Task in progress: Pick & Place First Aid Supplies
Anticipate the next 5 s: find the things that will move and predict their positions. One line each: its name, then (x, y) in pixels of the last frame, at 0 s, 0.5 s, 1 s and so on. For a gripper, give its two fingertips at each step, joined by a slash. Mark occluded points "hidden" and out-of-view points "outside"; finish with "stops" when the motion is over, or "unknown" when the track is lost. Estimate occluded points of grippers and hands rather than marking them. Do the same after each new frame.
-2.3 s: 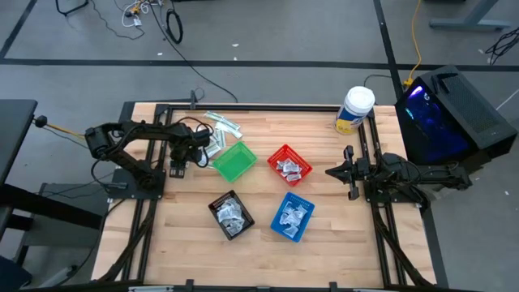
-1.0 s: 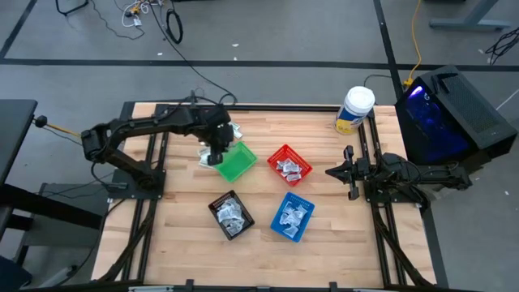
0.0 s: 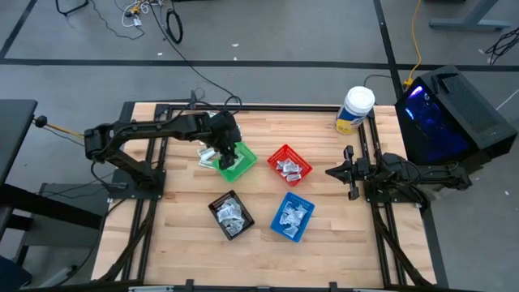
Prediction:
robot's left gripper: (237, 148)/(238, 158) (229, 148)/(231, 159) (210, 124)/(218, 132) (207, 118)/(215, 125) (197, 125)/(211, 125) (196, 134)/(213, 131) (193, 138)/(209, 134) (195, 144)/(211, 139) (194, 141)/(209, 134) (194, 145)/(209, 137) (196, 145)/(208, 139)

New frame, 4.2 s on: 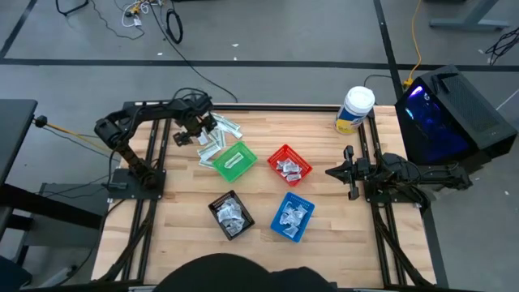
white bandage packet: (201, 136) (201, 136) (201, 136) (201, 136) (201, 136) (201, 136) hidden hidden (234, 152) (237, 157) (240, 163)
robot's left gripper: (194, 142)/(209, 134) (194, 145)/(208, 138) (198, 145)/(207, 140) (200, 145)/(206, 142) (201, 145)/(206, 142) (198, 143)/(203, 141) (203, 141)/(209, 139) (216, 144)/(221, 145) (229, 154)/(232, 158) (231, 157)/(235, 162) (226, 157)/(234, 166)

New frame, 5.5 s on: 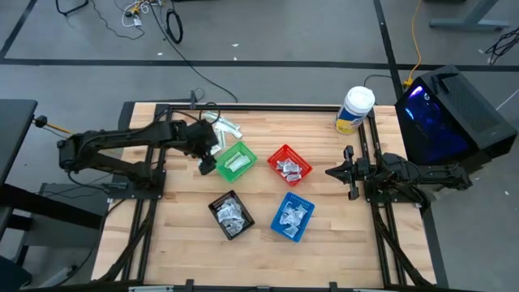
robot's left gripper: (213, 149)/(218, 161) (208, 151)/(207, 166) (208, 155)/(206, 169) (211, 157)/(208, 170) (211, 158)/(208, 171) (213, 156)/(210, 169) (213, 159)/(210, 171) (212, 160)/(210, 169) (212, 162)/(211, 168) (210, 164)/(209, 169) (206, 168)/(205, 173)

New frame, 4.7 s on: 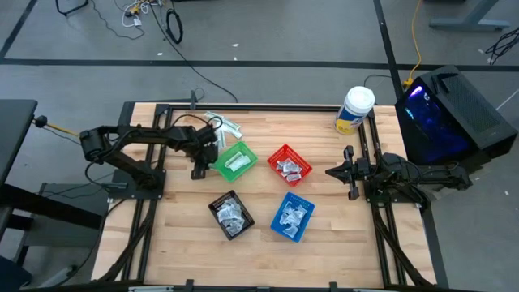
white bandage packet: hidden hidden (204, 174) (213, 171) (221, 167) (228, 166) stops
robot's left gripper: (209, 165)/(209, 171) (203, 170)/(203, 175) (204, 171)/(203, 177) (213, 164)/(213, 170) (225, 158)/(225, 164) (231, 158)/(232, 164) (231, 150)/(234, 164) (213, 134)/(220, 147) (199, 132)/(208, 143) (199, 139)/(206, 152) (201, 143)/(206, 155)

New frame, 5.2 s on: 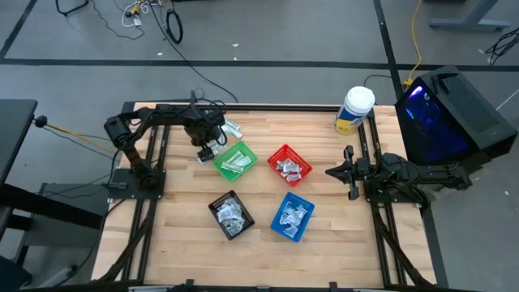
white bandage packet: (207, 149) (208, 149) (208, 148) (208, 146) hidden hidden hidden hidden (237, 161) (238, 165) (240, 168)
robot's left gripper: (201, 143)/(206, 156) (204, 149)/(206, 155) (205, 151)/(207, 155) (204, 149)/(205, 153) (205, 144)/(206, 148) (216, 146)/(217, 151) (228, 142)/(229, 147) (233, 150)/(235, 154) (234, 156)/(235, 160) (233, 162)/(234, 167) (231, 154)/(236, 164)

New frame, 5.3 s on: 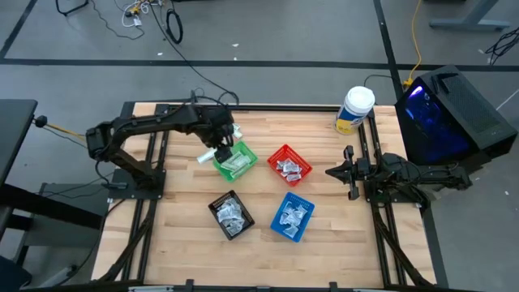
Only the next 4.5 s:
white bandage packet: (208, 156) (208, 156) (208, 156) (208, 156) (208, 156) (208, 156) (207, 154) (206, 151) (210, 145) (224, 141)
robot's left gripper: (223, 145)/(228, 154) (206, 139)/(213, 148) (195, 152)/(204, 163) (198, 154)/(207, 164) (200, 154)/(208, 163) (202, 157)/(206, 162) (202, 158)/(206, 162) (201, 157)/(205, 161) (201, 151)/(205, 155) (216, 142)/(220, 146)

